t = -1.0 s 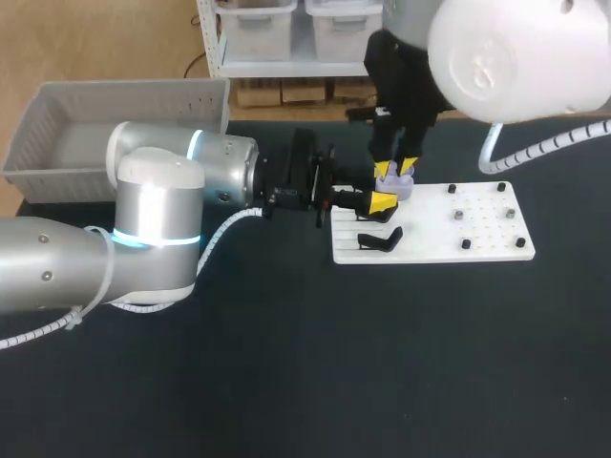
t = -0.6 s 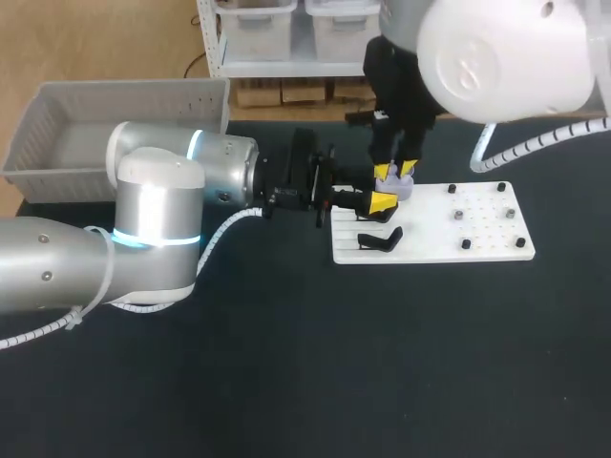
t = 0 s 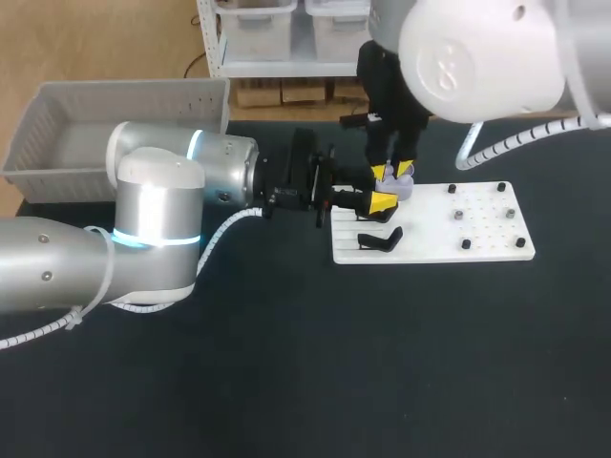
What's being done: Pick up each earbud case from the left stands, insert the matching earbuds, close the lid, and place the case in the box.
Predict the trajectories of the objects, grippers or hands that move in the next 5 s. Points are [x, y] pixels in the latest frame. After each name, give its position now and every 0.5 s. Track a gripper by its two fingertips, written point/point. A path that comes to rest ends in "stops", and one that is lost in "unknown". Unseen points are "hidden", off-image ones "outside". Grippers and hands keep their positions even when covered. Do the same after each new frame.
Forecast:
lavender earbud case: [394, 181] [394, 181] [394, 181] [394, 181] [394, 181] [394, 181] [394, 181] [394, 181] [390, 180] [386, 179] [324, 124]
robot's left gripper: [397, 185]/[396, 198] [397, 185]/[396, 198] [397, 185]/[396, 198] [397, 185]/[396, 198] [397, 185]/[396, 198] [397, 185]/[396, 198] [397, 185]/[396, 198] [397, 185]/[396, 198] [397, 185]/[396, 198] [393, 183]/[393, 195] [330, 130]/[331, 143]
robot's right gripper: [383, 177]/[394, 175] [384, 180]/[396, 178] [386, 178]/[397, 176] [384, 176]/[395, 175] [383, 178]/[394, 176] [367, 170]/[402, 166] [391, 124]/[453, 137] [408, 149]/[467, 164] [400, 169]/[460, 183] [410, 132]/[474, 148] [440, 149]/[507, 169]

